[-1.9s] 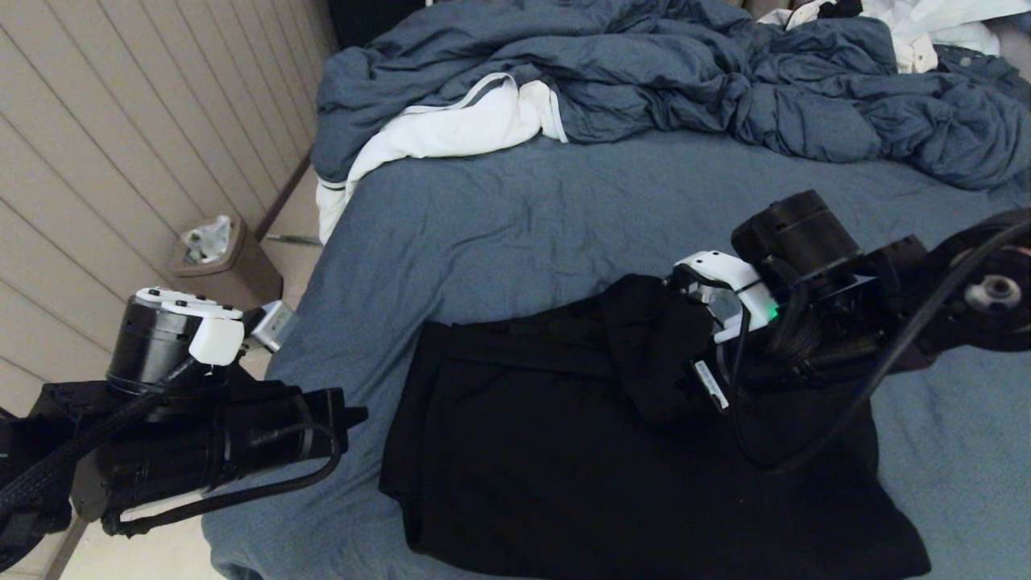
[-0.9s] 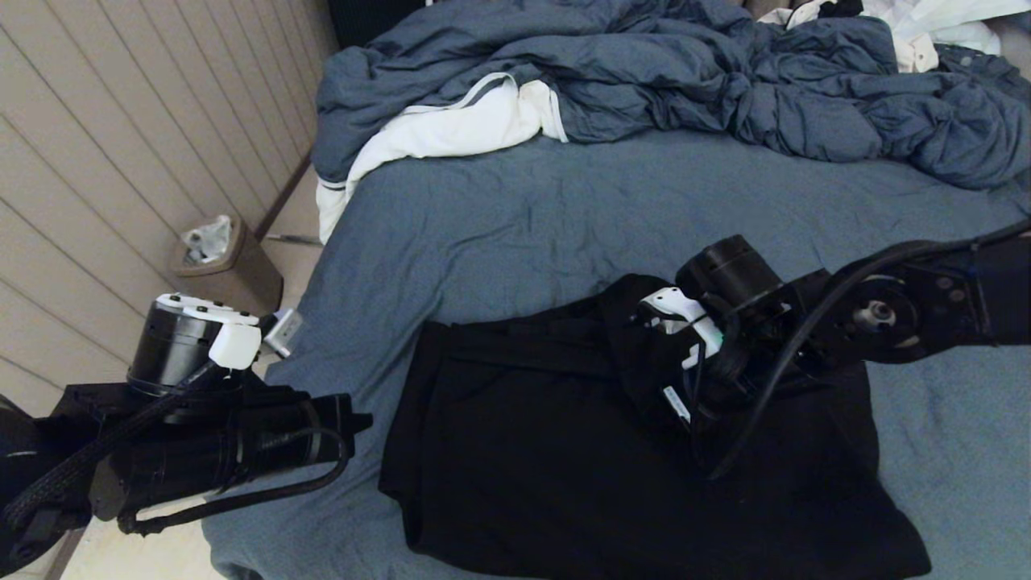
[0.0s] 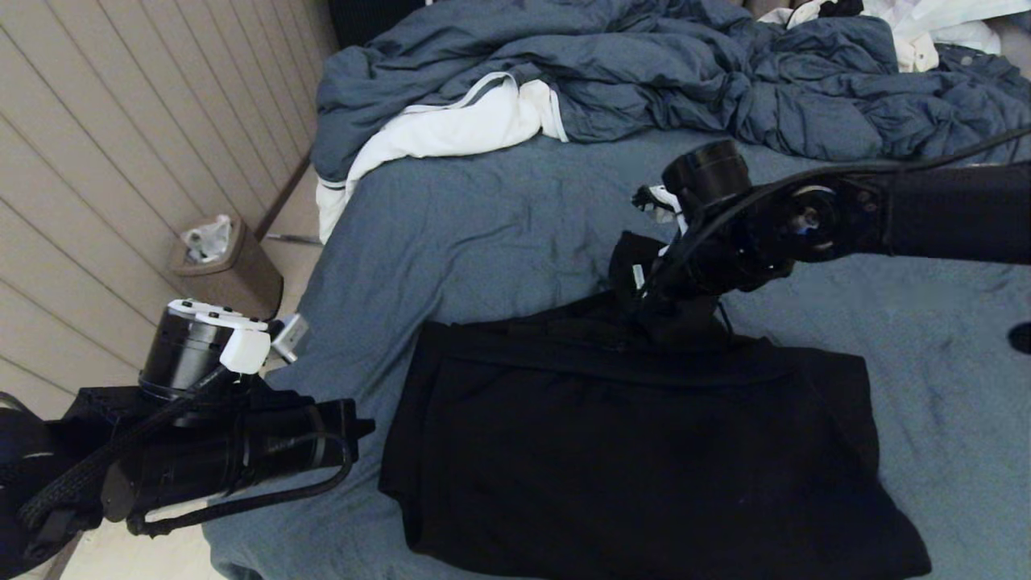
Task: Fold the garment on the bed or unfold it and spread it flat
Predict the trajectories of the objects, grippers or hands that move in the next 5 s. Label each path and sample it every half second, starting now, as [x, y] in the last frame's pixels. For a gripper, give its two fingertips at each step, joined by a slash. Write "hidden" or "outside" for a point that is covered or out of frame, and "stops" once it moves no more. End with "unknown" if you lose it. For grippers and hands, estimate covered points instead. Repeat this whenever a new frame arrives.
robot's left gripper: [368, 425]/[370, 424] [373, 426]/[375, 425] [378, 432]/[379, 432] [381, 436]/[383, 435] [385, 436]/[386, 436] [388, 438]/[389, 438] [388, 436]/[389, 435] [383, 428]/[384, 427] [389, 417]/[391, 417] [414, 393]/[415, 393] [449, 373]/[450, 373]
robot's right gripper: [646, 294]/[648, 293] [659, 256]/[662, 256] [670, 221]/[672, 221] [674, 210]/[677, 210] [661, 217]/[704, 217] [649, 240]/[708, 237] [691, 238]/[750, 235] [796, 297]/[799, 297] [854, 353]/[857, 353] [875, 390]/[877, 391] [856, 397]/[858, 397]

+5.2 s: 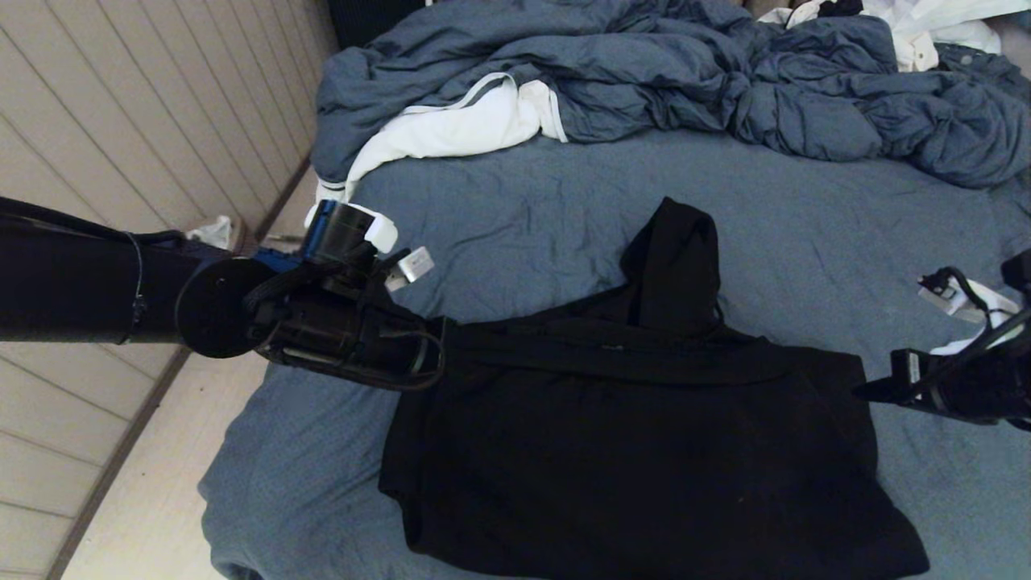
robot's left gripper: [470, 370]/[474, 370] [448, 372]/[488, 367] [434, 371]/[485, 364] [435, 366]/[491, 359] [435, 365]/[493, 357] [434, 366]/[493, 358] [432, 363]/[492, 354] [423, 354]/[483, 344] [423, 351]/[483, 341] [435, 345]/[492, 335] [455, 353]/[512, 345]
robot's right gripper: [856, 400]/[861, 401] [833, 400]/[880, 410] [814, 409]/[876, 423] [777, 409]/[841, 421] [756, 410]/[819, 423] [744, 400]/[805, 413] [772, 409]/[783, 411] [779, 390]/[781, 390] [806, 450]/[807, 450] [822, 484]/[823, 483] [824, 486]/[826, 484]

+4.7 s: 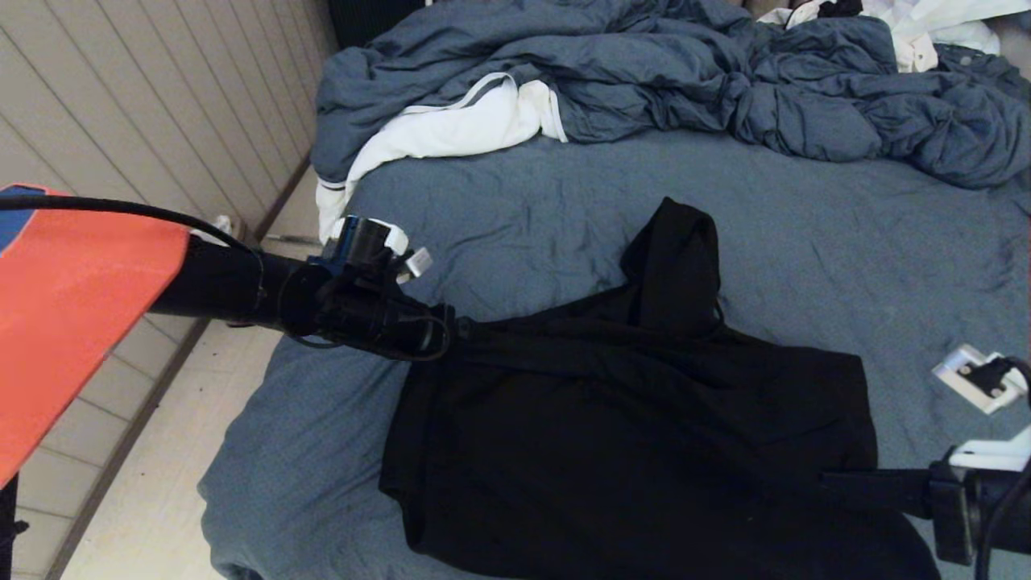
black hoodie: [651, 435] [651, 435] [651, 437] [649, 439] [647, 441] [646, 444] [644, 447] stops
robot's left gripper: [440, 349]/[497, 340] [462, 356]/[520, 350] [489, 366]/[501, 365] [485, 385]/[487, 385] [488, 452]/[491, 453] [480, 500]/[483, 501] [474, 531]/[477, 533] [463, 567]/[466, 569] outside outside [434, 557]/outside
robot's right gripper: [824, 486]/[825, 485] [824, 485]/[825, 484] [822, 482]/[824, 481] [825, 496]/[827, 495] [833, 524]/[834, 523] [839, 546]/[841, 545] [839, 568]/[842, 567] outside outside outside outside

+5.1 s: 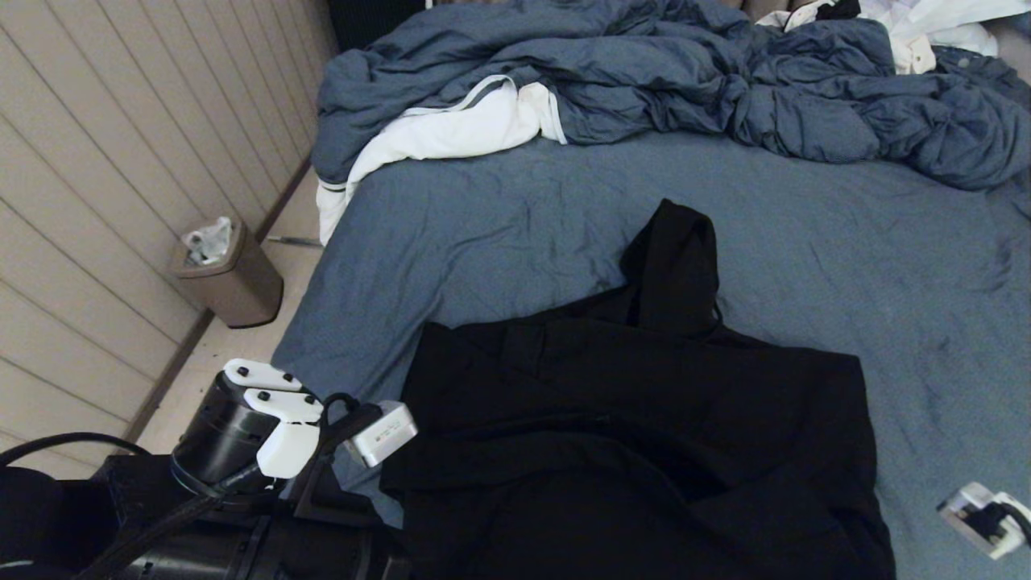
robot's left gripper: [435, 549]/outside [433, 537]/outside [417, 490]/[488, 530] [369, 432]/[438, 452] [313, 389]/[356, 389] [138, 455]/[141, 455] outside outside outside outside outside
robot's right gripper: outside outside/[881, 570] [832, 541]/[887, 511] [838, 487]/[898, 460] [874, 465]/[903, 457] [934, 574]/[937, 573] outside outside outside outside outside

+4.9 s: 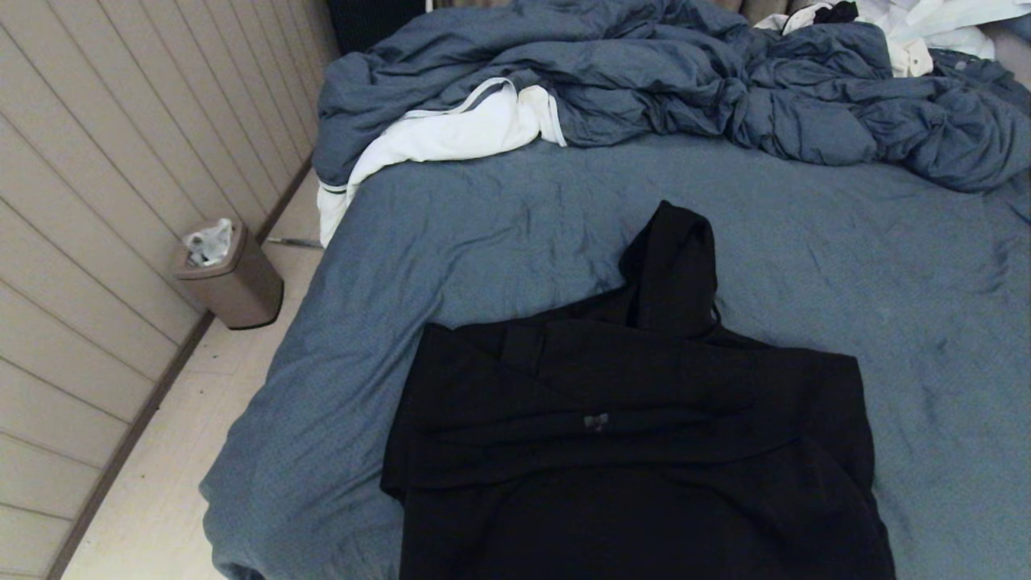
robot's left gripper: outside outside outside outside outside outside outside outside outside [89, 362]/[91, 362] [303, 404]/[305, 404]
robot's right gripper: outside outside outside outside outside outside outside outside outside [967, 360]/[970, 361] [840, 399]/[843, 400]

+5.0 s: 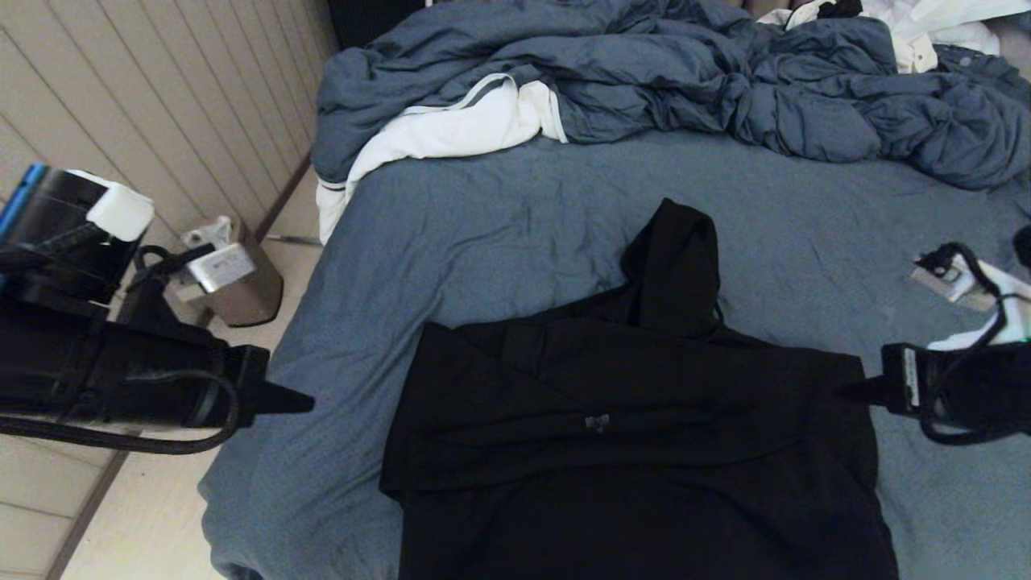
robot's left gripper: [303, 404]/[305, 404] [347, 411]/[366, 412] [366, 408]/[419, 410] [370, 415]/[435, 418] [365, 418]/[436, 421] [361, 414]/[434, 417] [360, 400]/[434, 402] stops
robot's right gripper: [840, 399]/[843, 400] [809, 418]/[818, 420] [796, 444]/[844, 449] [797, 481]/[863, 485] [801, 495]/[843, 496] [817, 497]/[819, 497] outside outside outside outside outside

